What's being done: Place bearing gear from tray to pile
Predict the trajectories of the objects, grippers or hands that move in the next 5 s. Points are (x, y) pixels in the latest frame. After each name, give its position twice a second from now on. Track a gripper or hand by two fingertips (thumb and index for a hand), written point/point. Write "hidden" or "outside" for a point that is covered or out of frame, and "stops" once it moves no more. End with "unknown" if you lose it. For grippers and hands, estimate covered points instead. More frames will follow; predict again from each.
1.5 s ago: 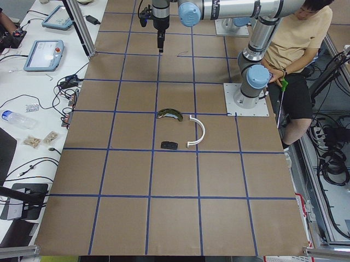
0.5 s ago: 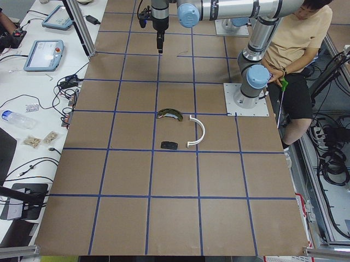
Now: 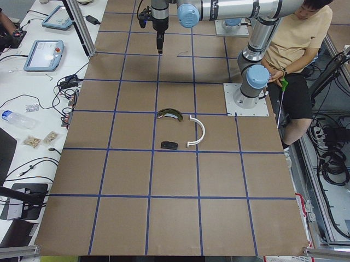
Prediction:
hand on the right: (270, 71)/(266, 80) (270, 71)/(266, 80) (270, 71)/(266, 80) (270, 71)/(266, 80) (270, 71)/(266, 80) (270, 71)/(266, 80) (270, 71)/(266, 80) (270, 71)/(266, 80) (270, 74)/(268, 83) (271, 82)/(272, 92) (273, 89)/(277, 99)

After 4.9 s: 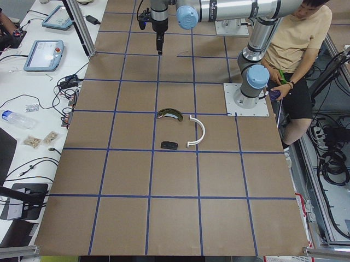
hand on the right: (272, 90)/(276, 100) (283, 83)/(286, 93) (294, 77)/(297, 86) (304, 71)/(308, 80) (305, 71)/(307, 80) (305, 71)/(306, 80) (305, 73)/(306, 82) (307, 78)/(308, 87) (307, 84)/(309, 93) (307, 89)/(310, 97) (308, 88)/(310, 95)
robot's left gripper: (160, 55)/(162, 44) (161, 55)/(162, 44) (161, 55)/(162, 44) (161, 55)/(162, 44) (161, 55)/(162, 44) (161, 56)/(163, 44) (160, 57)/(161, 46) (160, 55)/(161, 44) (164, 59)/(165, 48) (168, 62)/(169, 53) (169, 65)/(170, 55)
robot's right gripper: outside outside outside (148, 10)/(148, 8) (159, 41)/(159, 39) (172, 57)/(173, 55) (164, 56)/(165, 49) (154, 25)/(156, 18) (155, 2)/outside outside outside

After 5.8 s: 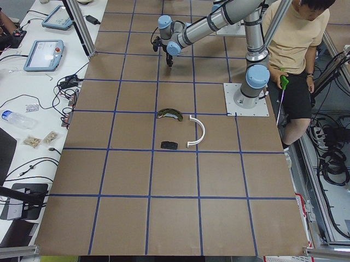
small black bearing gear: (171, 63) (167, 62) (162, 61) (157, 71) (150, 90) (148, 105) (155, 112) (161, 119) (166, 124) (167, 125) (168, 126)
hand on the left: (288, 75)/(282, 88) (290, 89)/(285, 100) (293, 102)/(289, 111) outside outside outside outside outside (290, 125)/(287, 136) (296, 129)/(293, 140) (302, 134)/(299, 144)
hand on the right: (308, 86)/(311, 93) (303, 102)/(305, 110) (298, 118)/(300, 127) outside outside outside outside outside (294, 127)/(292, 137) (298, 134)/(297, 144) (302, 140)/(302, 150)
robot's left gripper: (170, 67)/(171, 60) (171, 66)/(171, 62) (168, 63)/(168, 61) (151, 65)/(151, 63) (144, 86)/(145, 83) (150, 111)/(151, 108) (160, 124)/(161, 120) (166, 124)/(166, 121) (167, 125)/(168, 121) (166, 127)/(167, 118) (152, 107)/(154, 95)
robot's right gripper: outside outside outside outside outside outside (155, 4)/(153, 2) (159, 31)/(158, 29) (170, 57)/(169, 54) (171, 60)/(170, 57) (157, 31)/(158, 23)

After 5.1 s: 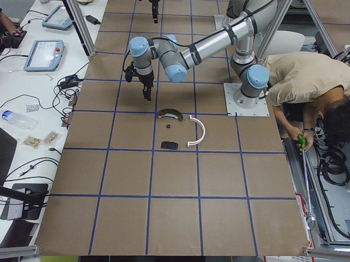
small black bearing gear: hidden hidden (172, 64) (172, 64) (172, 64) (172, 64) (172, 64) (170, 65) (158, 68) (146, 72) (151, 90)
hand on the left: (302, 134)/(300, 145) (302, 134)/(300, 145) (302, 134)/(300, 145) (302, 135)/(299, 145) (300, 127)/(297, 138) (295, 110)/(293, 120) (292, 97)/(288, 108) (289, 90)/(284, 101) (287, 94)/(283, 104) (286, 99)/(281, 106) (285, 99)/(281, 107)
hand on the right: (302, 141)/(302, 151) (303, 142)/(302, 151) (303, 142)/(302, 151) (303, 142)/(301, 151) (301, 135)/(300, 144) (296, 119)/(296, 127) (291, 107)/(291, 114) (288, 99)/(286, 107) (287, 101)/(285, 109) stops
robot's left gripper: (150, 102)/(152, 89) (154, 69)/(155, 58) (163, 64)/(162, 54) (169, 64)/(169, 54) (172, 67)/(172, 58) (172, 68)/(172, 60) (173, 68)/(172, 61) (172, 66)/(172, 64) (160, 63)/(160, 60) (147, 73)/(147, 70) (152, 107)/(153, 104)
robot's right gripper: (156, 25)/(157, 17) outside outside outside outside outside stops

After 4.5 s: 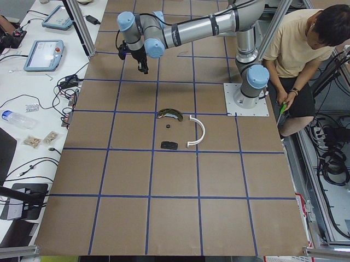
small black bearing gear: (145, 72) (151, 91) (157, 110) (162, 129) (165, 131) (167, 131) stops
hand on the right: (285, 103)/(284, 111) (285, 103)/(284, 111) (285, 103)/(284, 112) (285, 104)/(284, 112) (286, 104)/(284, 112) (287, 104)/(284, 112) (287, 104)/(285, 111) (287, 104)/(285, 111) (288, 104)/(285, 110) (288, 104)/(285, 111) (297, 70)/(294, 72)
robot's left gripper: (147, 75)/(147, 72) (153, 109)/(154, 105) (160, 126)/(161, 122) (165, 129)/(166, 126) (169, 132)/(169, 128) (169, 132)/(170, 127) (164, 132)/(166, 120) (152, 105)/(154, 91) (152, 71)/(155, 59) (160, 53)/(162, 42) (167, 51)/(169, 40)

